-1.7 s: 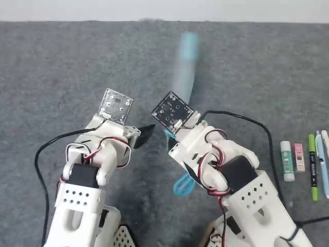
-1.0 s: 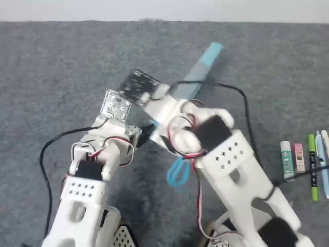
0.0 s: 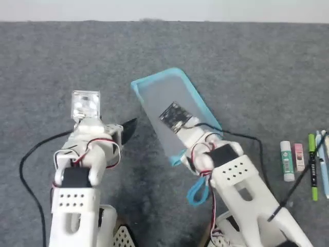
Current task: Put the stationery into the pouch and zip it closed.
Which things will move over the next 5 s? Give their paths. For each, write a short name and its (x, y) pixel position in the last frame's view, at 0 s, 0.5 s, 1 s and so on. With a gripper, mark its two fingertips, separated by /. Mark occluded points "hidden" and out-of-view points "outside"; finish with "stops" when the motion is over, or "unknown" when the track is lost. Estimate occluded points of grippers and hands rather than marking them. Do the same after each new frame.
blue mesh zipper pouch: (176, 113) (175, 105) (173, 104) (171, 104) (185, 113) (209, 127) (218, 134) (223, 140) (218, 142) (203, 129) (189, 115)
left gripper: (97, 109)/(137, 118) (125, 120)/(159, 136) (130, 121)/(163, 139) (126, 119)/(162, 135) (123, 118)/(160, 133) (122, 118)/(158, 134) (144, 127)/(172, 146) (153, 132)/(173, 147) (156, 132)/(165, 138) (153, 129)/(160, 135) (149, 127)/(156, 132)
right gripper: (182, 154)/(188, 151) (174, 139)/(180, 134) (171, 139)/(176, 135) (171, 143)/(176, 139) (173, 149)/(179, 145) (176, 155)/(181, 152) (173, 161)/(179, 157) (173, 165)/(178, 160) (176, 165)/(181, 161) (183, 166)/(189, 161) (190, 167)/(196, 162)

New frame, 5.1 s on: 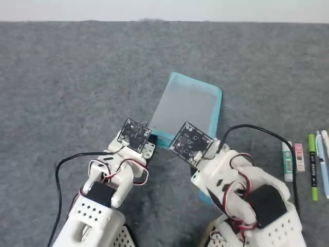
blue mesh zipper pouch: (186, 112) (170, 107) (169, 108) (166, 110) stops
cream pastel pen: (328, 158) (328, 158) (328, 158) hidden (328, 158) (328, 160) (327, 162) hidden (221, 130) (188, 147) (182, 153)
left gripper: (148, 126)/(155, 131) (130, 122)/(137, 126) (132, 123)/(138, 127) (129, 123)/(135, 126) (127, 123)/(134, 126) (127, 123)/(133, 126) (127, 122)/(133, 126) (127, 121)/(133, 125) (125, 119)/(132, 125) stops
right gripper: (192, 167)/(197, 162) (235, 143)/(239, 137) (247, 139)/(251, 134) (296, 144)/(306, 138) outside outside (325, 173)/(328, 172) outside (225, 141)/(231, 136) (193, 155)/(198, 149) (189, 161)/(194, 156)

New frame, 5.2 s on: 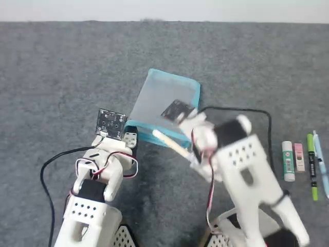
blue mesh zipper pouch: (165, 109) (168, 109) (167, 106) (163, 103) (166, 102) (174, 103) (174, 100) (177, 104) stops
cream pastel pen: (184, 152) (198, 127) (195, 152) (193, 135) (190, 122) (177, 118) (170, 107) (167, 103) stops
left gripper: (125, 119)/(132, 125) (133, 119)/(139, 125) (131, 113)/(137, 120) (132, 115)/(139, 121) (142, 120)/(148, 126) (147, 121)/(153, 127) (147, 119)/(154, 125) (145, 118)/(152, 125) stops
right gripper: (189, 160)/(194, 154) (197, 131)/(203, 127) (203, 161)/(208, 155) (194, 140)/(200, 135) (188, 126)/(195, 121) (176, 123)/(183, 117) (171, 116)/(183, 108) (223, 120)/(236, 113) (291, 156)/(304, 150) (316, 174)/(328, 170) (316, 174)/(325, 171)

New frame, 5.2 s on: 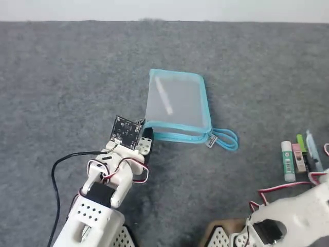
blue mesh zipper pouch: (177, 106) (177, 106) (177, 106) (177, 106) (177, 105) (173, 104) (172, 101) (171, 104) (170, 105) stops
light blue pen: (318, 163) (286, 128) (201, 138) (199, 152) (203, 135) (177, 118) (163, 104) (163, 105) stops
left gripper: (144, 119)/(151, 127) (144, 119)/(151, 127) (144, 119)/(151, 127) (144, 119)/(151, 127) (144, 119)/(150, 126) (143, 119)/(150, 126) (143, 118)/(150, 126) (139, 119)/(145, 126) (136, 119)/(142, 126) stops
right gripper: (317, 173)/(323, 171) (288, 143)/(295, 139) (209, 151)/(215, 146) (206, 162)/(211, 156) (203, 141)/(209, 135) (178, 124)/(185, 118) (168, 115)/(180, 107) (210, 128)/(222, 121) (263, 151)/(276, 145) (306, 174)/(319, 169) (303, 176)/(310, 173)

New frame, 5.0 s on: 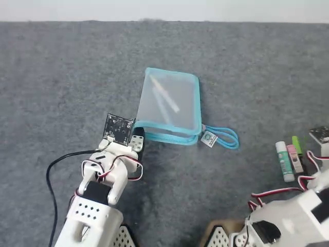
blue mesh zipper pouch: (170, 106) (170, 106) (170, 106) (170, 106) (170, 106) (168, 102) (161, 98) (164, 102) stops
cream pastel pen: (169, 99) (169, 99) (169, 99) (169, 99) (169, 99) (170, 92) (161, 83) (166, 88) stops
light blue pen: (162, 107) (162, 107) (162, 107) (162, 107) (162, 107) (161, 101) (144, 96) (143, 99) stops
green and black marker: (304, 169) (303, 152) (232, 135) (205, 145) (197, 150) (185, 129) (157, 100) stops
right gripper: (303, 176)/(310, 173) (305, 162)/(311, 158) (239, 147)/(244, 142) (214, 156)/(219, 151) (203, 158)/(207, 152) (184, 131)/(189, 126) (164, 112)/(174, 105) (187, 112)/(198, 105) (238, 144)/(250, 137) (290, 157)/(303, 153) (300, 160)/(313, 156)

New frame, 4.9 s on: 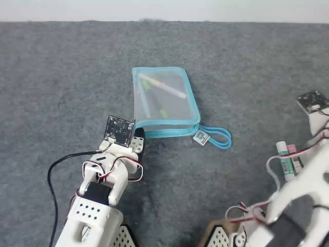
blue mesh zipper pouch: (164, 102) (164, 102) (164, 102) (164, 102) (164, 102) (164, 102) (164, 102) (155, 98) (158, 98) (162, 102) (172, 109)
cream pastel pen: (166, 88) (166, 88) (166, 88) (166, 88) (166, 88) (166, 88) (166, 88) (153, 83) (155, 83) (160, 86) (173, 93)
light blue pen: (143, 99) (143, 99) (143, 99) (143, 99) (143, 99) (143, 99) (143, 99) (136, 98) (137, 98) (142, 99) (150, 102)
green and black marker: (155, 99) (155, 99) (155, 99) (155, 99) (155, 99) (155, 99) (155, 99) (146, 97) (147, 97) (152, 99) (159, 104)
pink eraser box: (295, 158) (295, 158) (292, 158) (295, 149) (232, 146) (178, 151) hidden hidden hidden (178, 127) (180, 132)
left gripper: (135, 120)/(141, 127) (135, 120)/(141, 127) (135, 120)/(141, 127) (135, 120)/(141, 127) (135, 120)/(141, 127) (135, 120)/(141, 127) (135, 120)/(141, 127) (135, 120)/(141, 126) (135, 120)/(141, 126) (138, 121)/(144, 128) (144, 128)/(150, 134)
right gripper: (301, 159)/(314, 155) (295, 166)/(309, 161) (289, 165)/(299, 162) (292, 156)/(301, 152) (230, 153)/(238, 147) (177, 156)/(184, 149) (169, 131)/(176, 125) (167, 116)/(175, 110) (170, 113)/(185, 106) (179, 118)/(192, 111) (238, 143)/(250, 137)

